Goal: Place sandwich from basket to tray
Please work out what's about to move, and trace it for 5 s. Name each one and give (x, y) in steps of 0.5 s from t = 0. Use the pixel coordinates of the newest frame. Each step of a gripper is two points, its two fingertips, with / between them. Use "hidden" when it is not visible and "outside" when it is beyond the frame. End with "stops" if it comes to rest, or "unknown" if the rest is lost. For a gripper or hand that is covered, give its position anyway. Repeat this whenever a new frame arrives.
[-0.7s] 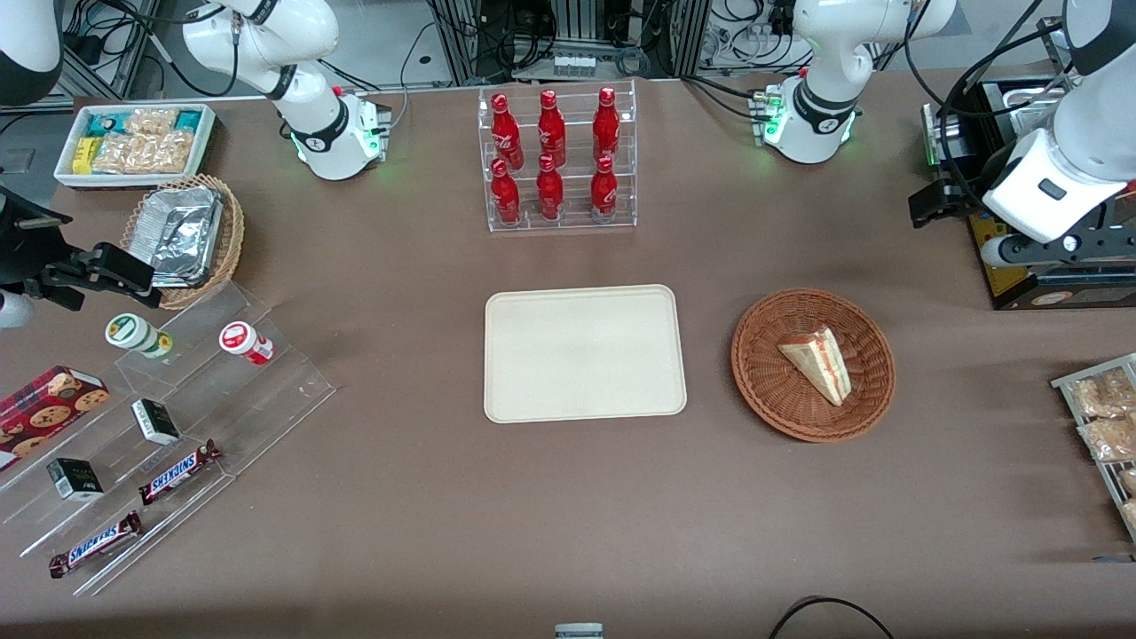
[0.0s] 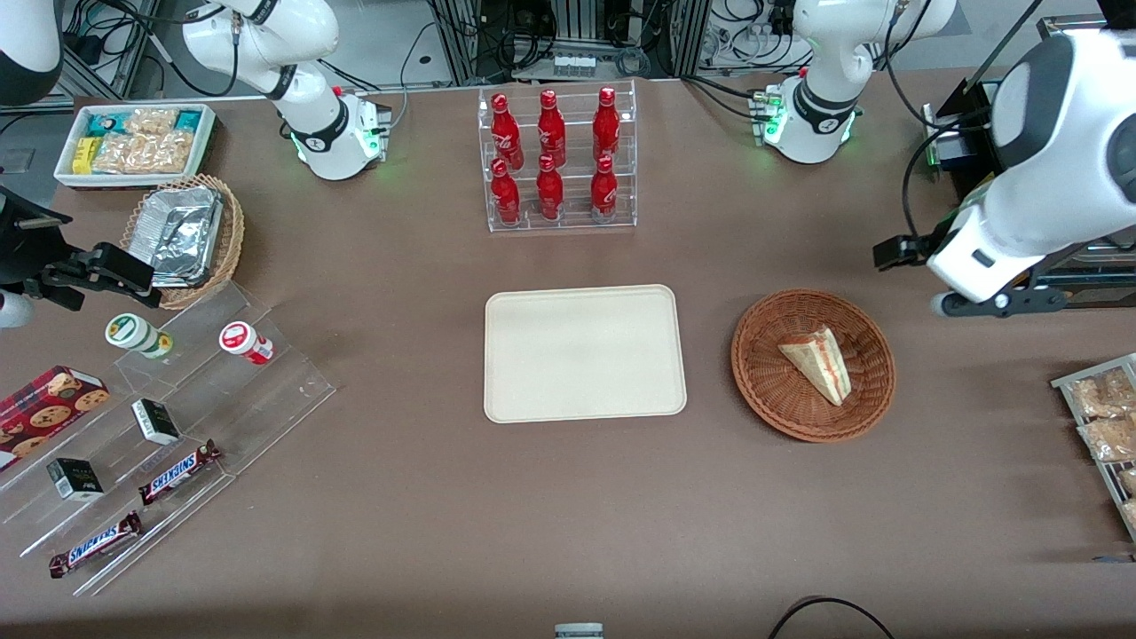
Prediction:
triangular sandwich: (817, 362) (817, 362) (817, 362) (817, 362) (817, 362) (816, 359) (814, 352) (780, 337) (711, 337) (639, 348) (597, 354)
gripper: (884, 263)/(950, 259) (846, 299)/(903, 296) (830, 321)/(879, 306) (814, 350)/(850, 321) (808, 363)/(837, 329) (806, 360)/(827, 334) (811, 337)/(817, 331) (786, 319)/(793, 315) (702, 304)/(710, 303) (625, 319)/(632, 317) (584, 328)/(591, 326)

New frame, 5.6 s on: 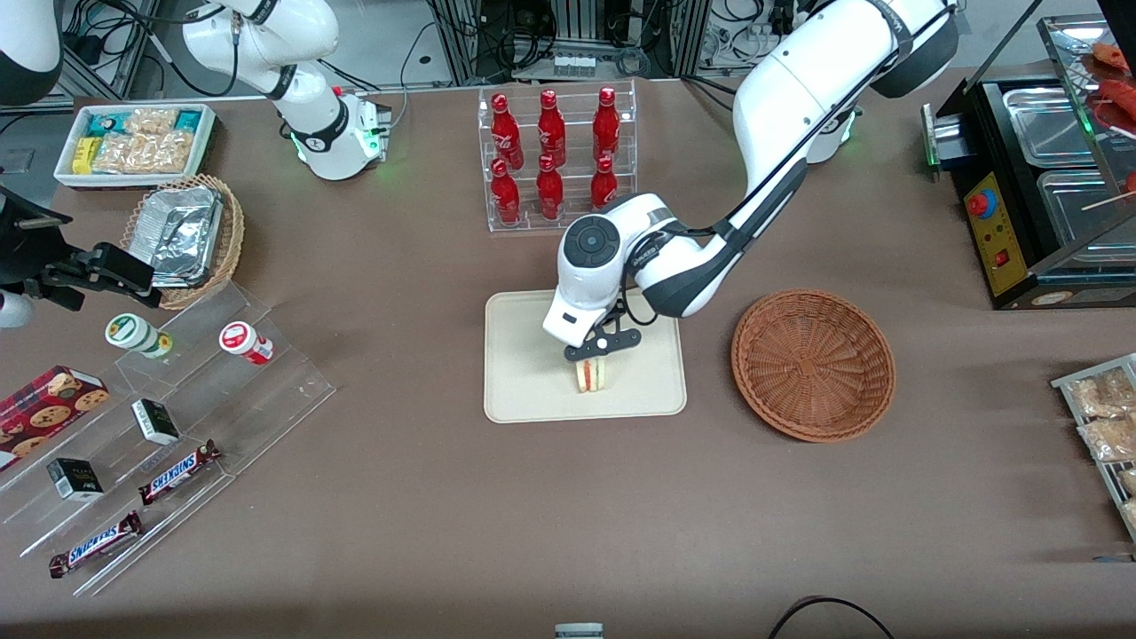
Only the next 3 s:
gripper: (584, 333)/(590, 331) (573, 338)/(597, 331) (577, 335)/(625, 321) (637, 337)/(688, 318) (695, 336)/(750, 320) (756, 311)/(816, 301) (838, 261)/(904, 261)

